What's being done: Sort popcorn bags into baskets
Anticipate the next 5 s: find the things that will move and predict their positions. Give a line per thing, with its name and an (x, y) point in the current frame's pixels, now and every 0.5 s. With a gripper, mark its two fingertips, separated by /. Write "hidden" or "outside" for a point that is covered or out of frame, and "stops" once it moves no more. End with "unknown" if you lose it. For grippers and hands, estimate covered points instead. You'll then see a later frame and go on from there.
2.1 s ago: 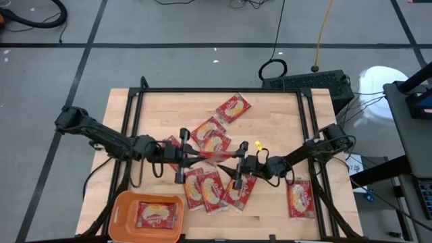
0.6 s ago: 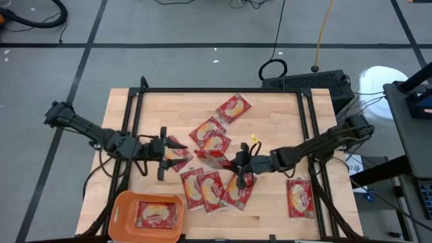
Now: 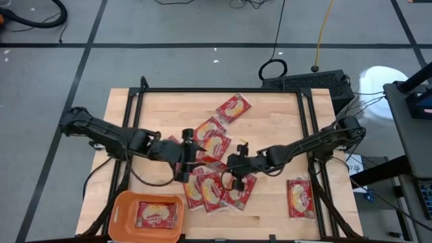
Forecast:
red popcorn bag: (212, 163) (212, 164) (212, 164) (213, 164) (200, 162) (201, 158) (201, 160) stops
robot's left gripper: (208, 151)/(207, 163) (217, 153)/(215, 168) (216, 160)/(216, 163) (212, 161)/(212, 163) (194, 159)/(193, 162) (198, 156)/(198, 158) (196, 159)/(196, 161) (196, 161)/(196, 164) (187, 149)/(186, 162) (200, 151)/(200, 163) (203, 157)/(203, 166)
robot's right gripper: (226, 170)/(226, 169) (226, 171)/(226, 170) (225, 167)/(225, 166) (224, 164)/(226, 158) (224, 170)/(226, 161) (214, 166)/(217, 156) (207, 165)/(208, 157) (207, 162)/(207, 162) stops

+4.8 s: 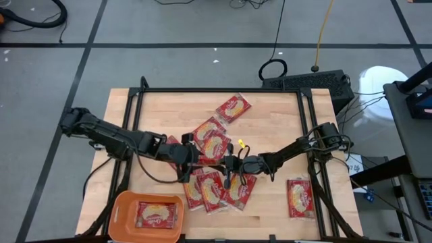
red popcorn bag: (202, 163) (202, 163) (202, 163) (193, 169) (176, 179) (160, 190) (154, 203) (155, 208) (155, 210) (154, 212) (153, 215)
robot's left gripper: (204, 155)/(203, 167) (201, 159)/(200, 163) (200, 156)/(200, 163) (199, 159)/(199, 160) (182, 175)/(181, 176) (156, 191)/(155, 192) (149, 206)/(149, 207) (153, 207)/(152, 209) (153, 206)/(153, 209) (154, 203)/(153, 212) (151, 208)/(149, 217)
robot's right gripper: (208, 164)/(208, 164) (209, 165)/(209, 164) (209, 165)/(209, 164) (208, 166)/(209, 163) (217, 179)/(217, 166) (220, 177)/(220, 166) stops

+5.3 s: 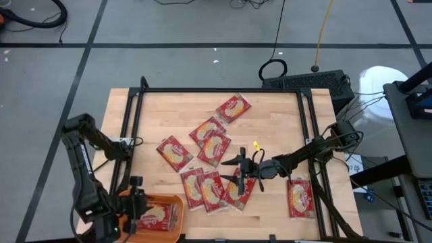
red popcorn bag: (214, 148) (214, 148) (214, 148) (214, 148) (213, 148) (210, 148) (203, 145) (198, 143) (198, 141) stops
robot's left gripper: (155, 198)/(154, 206) (174, 170)/(175, 177) (187, 153)/(188, 159) (190, 145)/(191, 151) (190, 147)/(192, 153) (190, 147)/(192, 153) (191, 148)/(192, 154) (196, 149)/(199, 157) (199, 141)/(203, 151) (197, 136)/(202, 144) (201, 142)/(201, 143)
robot's right gripper: (220, 175)/(221, 164) (220, 171)/(222, 160) (221, 150)/(225, 141) (227, 151)/(228, 142) (230, 145)/(229, 137) (227, 144)/(227, 141) (219, 147)/(219, 147) (215, 140)/(215, 140) (213, 140)/(213, 140) (212, 142)/(212, 142) (212, 145)/(212, 145)

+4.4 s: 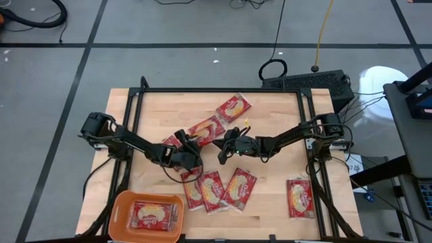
red popcorn bag: (198, 140) (196, 141) (193, 143) (183, 147) (170, 166) (156, 193) (147, 208) (149, 213) (149, 213) (149, 217) (149, 220)
robot's left gripper: (198, 136)/(202, 145) (200, 141)/(201, 143) (196, 144)/(196, 146) (182, 149)/(182, 151) (166, 162)/(166, 164) (152, 194)/(152, 196) (146, 209)/(146, 211) (149, 210)/(148, 213) (148, 209)/(148, 212) (149, 208)/(148, 215) (153, 205)/(152, 213)
robot's right gripper: (212, 142)/(212, 142) (212, 145)/(212, 145) (214, 148)/(216, 145) (218, 165)/(220, 158) (220, 168)/(222, 161) stops

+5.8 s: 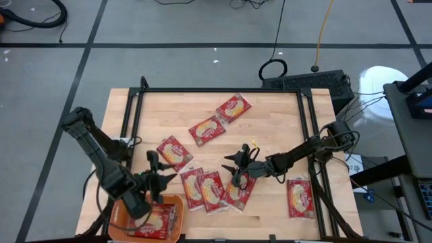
red popcorn bag: (239, 190) (239, 190) (239, 190) (239, 190) (237, 191) (234, 198) (236, 199) (242, 198) (242, 198) (241, 195) (239, 175)
robot's left gripper: (177, 165)/(177, 173) (188, 157)/(190, 165) (192, 161)/(193, 169) (192, 162)/(193, 169) (192, 162)/(193, 169) (192, 160)/(193, 168) (192, 160)/(193, 168) (192, 160)/(193, 167) stops
robot's right gripper: (221, 164)/(224, 157) (222, 170)/(224, 163) (240, 188)/(242, 181) (256, 186)/(257, 178) (254, 184)/(254, 177) (251, 191)/(251, 186) (250, 186)/(251, 185) (251, 173)/(251, 173) (243, 191)/(243, 191) (236, 211)/(236, 210) (231, 181)/(231, 181)

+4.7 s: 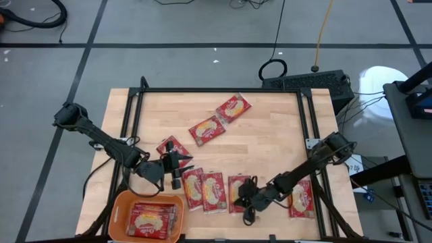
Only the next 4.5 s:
red popcorn bag: (240, 194) (238, 163) (239, 161) (239, 161) (239, 161) (234, 154) (233, 152) (229, 152) (223, 153) (217, 154)
robot's left gripper: (193, 158)/(194, 166) (193, 157)/(195, 165) (194, 158)/(195, 166) (194, 158)/(195, 166) (194, 154)/(196, 162) (195, 154)/(197, 161) (197, 153)/(198, 161) (197, 150)/(199, 158) (199, 147)/(201, 155) (212, 153)/(214, 166)
robot's right gripper: (234, 204)/(234, 204) (227, 169)/(227, 169) (247, 157)/(248, 155) (255, 161)/(256, 152) (254, 158)/(254, 151) (250, 157)/(250, 157) (246, 162)/(246, 160) (242, 160)/(243, 153) (236, 157)/(236, 156) (222, 155)/(222, 155)

